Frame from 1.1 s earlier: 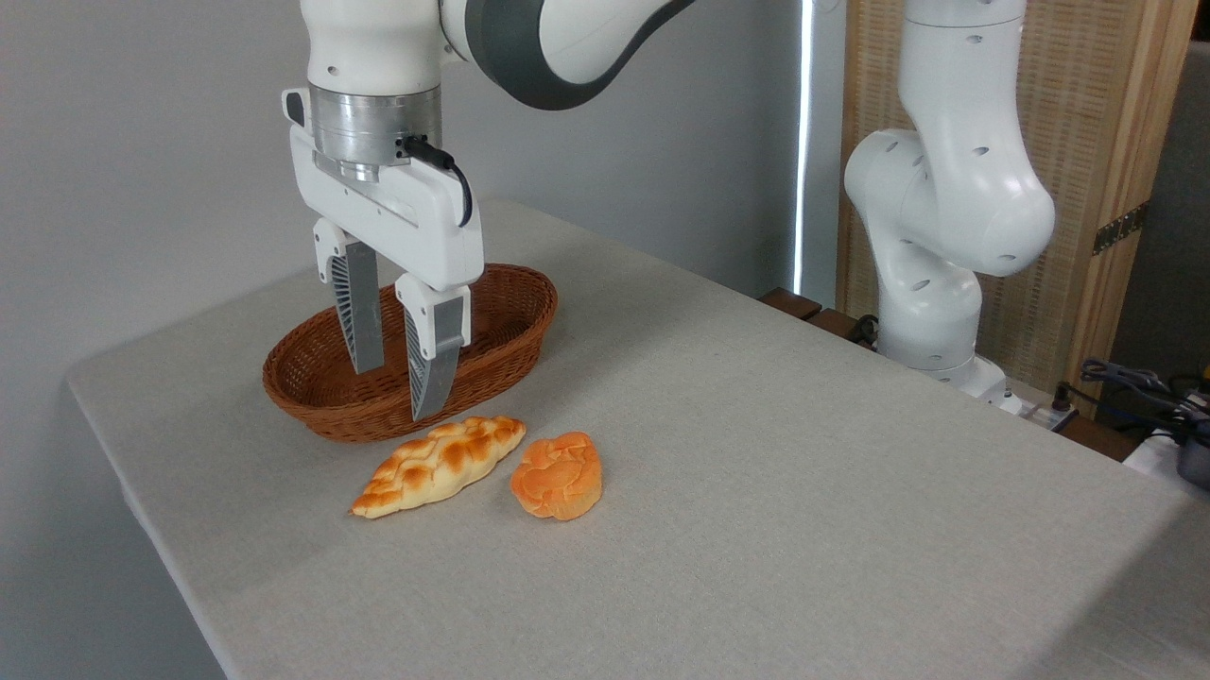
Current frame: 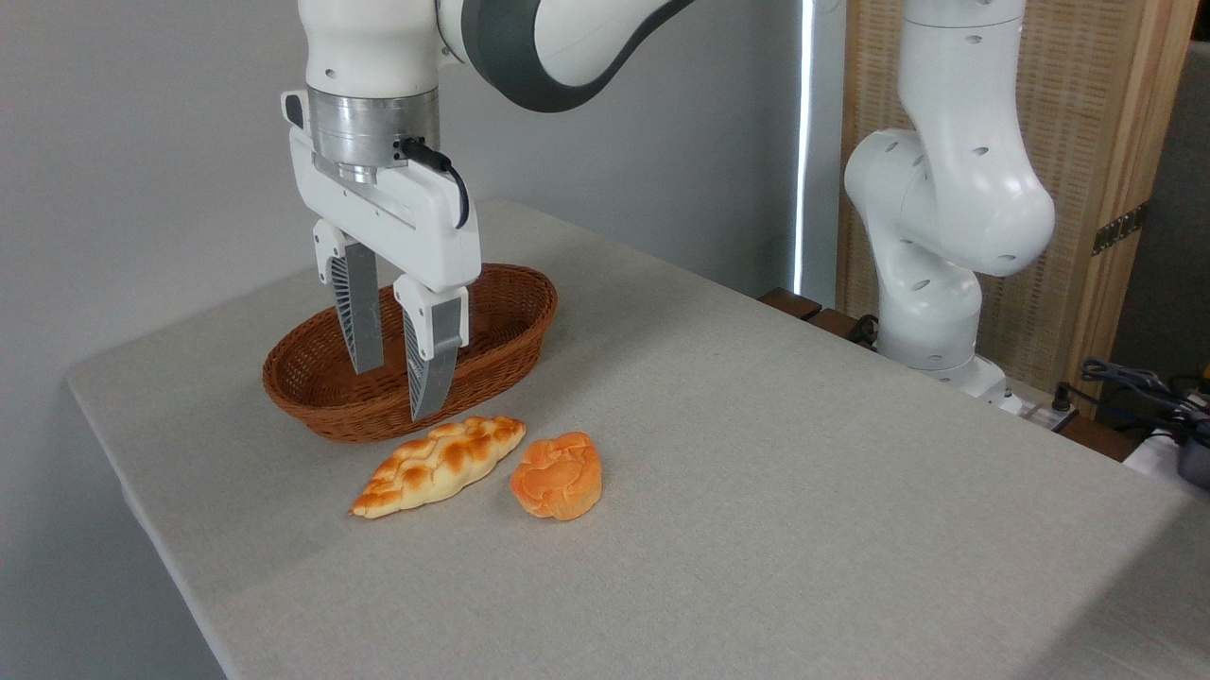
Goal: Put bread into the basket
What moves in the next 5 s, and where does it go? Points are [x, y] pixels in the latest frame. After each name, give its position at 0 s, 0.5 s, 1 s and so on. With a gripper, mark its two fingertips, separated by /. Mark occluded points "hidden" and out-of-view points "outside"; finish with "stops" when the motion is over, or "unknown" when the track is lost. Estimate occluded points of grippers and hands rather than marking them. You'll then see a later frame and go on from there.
round orange bread roll: [558, 476] [558, 476] [558, 476] [558, 476] [558, 476] [558, 476] [557, 474] [545, 462] [490, 403] [436, 343] [412, 332]
robot gripper: [418, 419]/[363, 372] [416, 416]/[365, 370] [478, 429]/[428, 387] [557, 476]/[503, 435] [572, 487]/[522, 447] [577, 503]/[532, 462] [575, 504]/[535, 466] [556, 485]/[532, 460] [500, 424]/[481, 401] [444, 364]/[429, 341] [423, 351]/[404, 322]

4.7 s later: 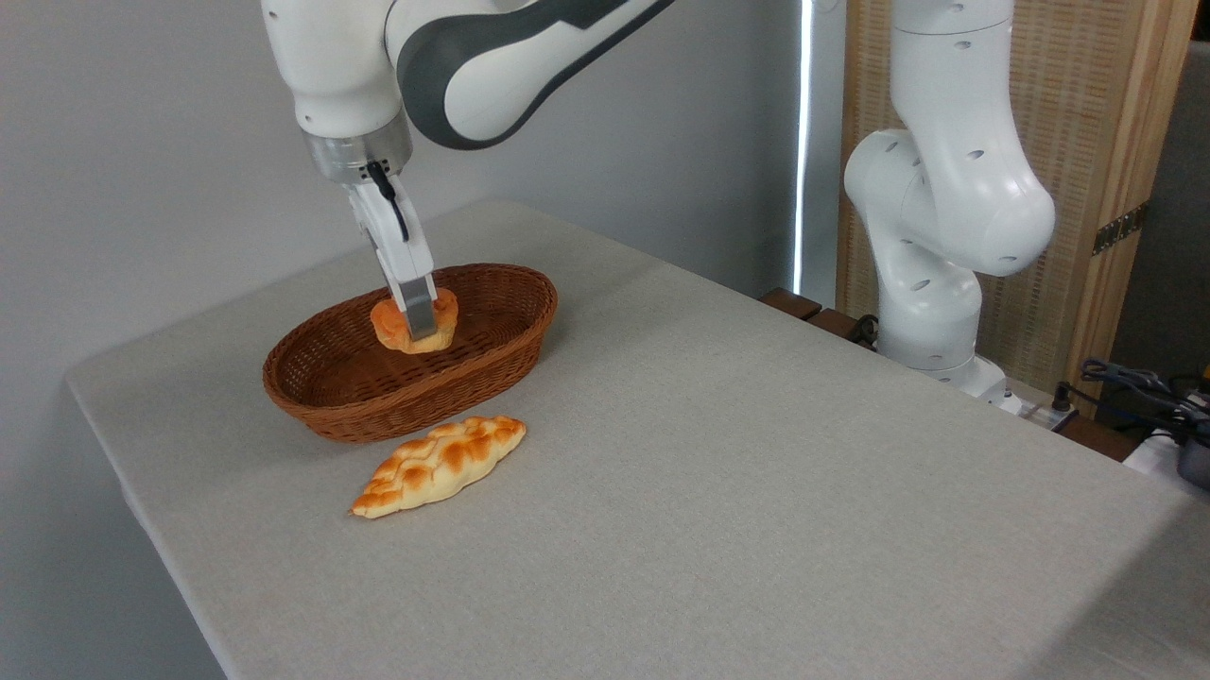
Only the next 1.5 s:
round orange bread roll: [414, 319] [411, 340] [409, 361] [406, 378]
robot gripper: [422, 340]/[408, 317] [424, 358]/[402, 325] [426, 375]/[395, 334] [427, 389]/[389, 340]

